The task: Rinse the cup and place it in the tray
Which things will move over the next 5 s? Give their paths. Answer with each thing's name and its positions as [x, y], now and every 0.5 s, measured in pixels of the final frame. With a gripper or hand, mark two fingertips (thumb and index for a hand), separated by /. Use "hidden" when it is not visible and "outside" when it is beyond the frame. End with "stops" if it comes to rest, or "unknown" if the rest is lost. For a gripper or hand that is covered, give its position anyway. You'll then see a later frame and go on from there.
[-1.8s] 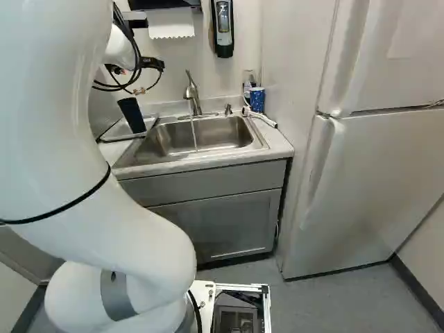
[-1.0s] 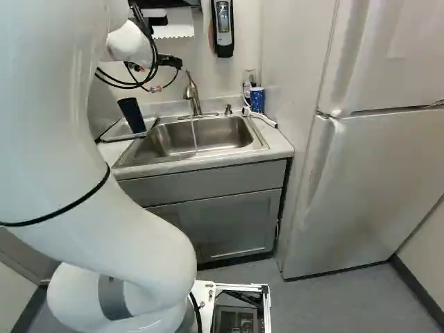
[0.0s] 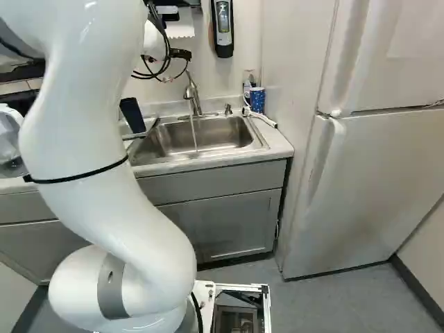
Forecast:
black robot gripper: [191, 58]/[155, 61] [192, 59]/[157, 62] [193, 62]/[158, 64] [192, 65]/[158, 67] [191, 67]/[157, 69] [191, 67]/[157, 70] [191, 68]/[156, 71] [190, 69]/[156, 72] [190, 72]/[155, 75] [190, 74]/[155, 76] [182, 71]/[147, 75]

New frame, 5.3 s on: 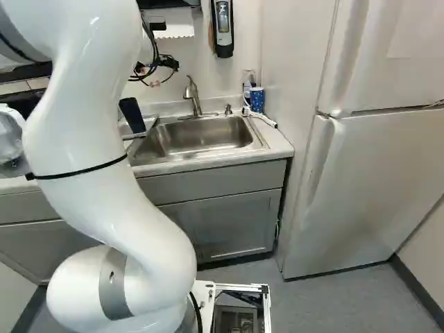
metal faucet handle: [191, 80] [191, 80] [191, 80] [191, 80] [191, 80] [191, 80] [191, 80] [194, 80] [198, 78] [201, 77] [204, 75]
black robot gripper: [178, 70]/[142, 74] [173, 74]/[137, 78] [172, 85]/[136, 89] [176, 91]/[141, 96] [182, 92]/[147, 98] [187, 93]/[151, 99] stops

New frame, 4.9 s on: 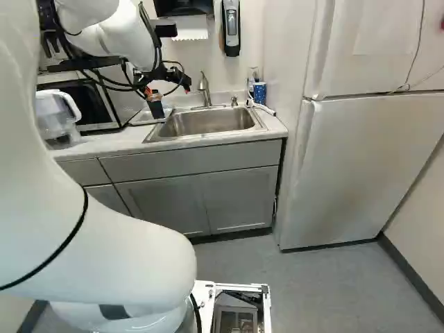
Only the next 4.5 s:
black robot gripper: [187, 93]/[151, 99] [187, 93]/[151, 99] [187, 93]/[151, 99] [187, 93]/[151, 99] [189, 96]/[153, 103] [194, 102]/[158, 110] [201, 110]/[166, 117] [209, 124]/[174, 129] [215, 139]/[180, 143] [219, 147]/[184, 151]
human hand: outside outside [425, 181]/[441, 194] [423, 193]/[439, 175] [427, 217]/[437, 215] outside outside outside outside outside

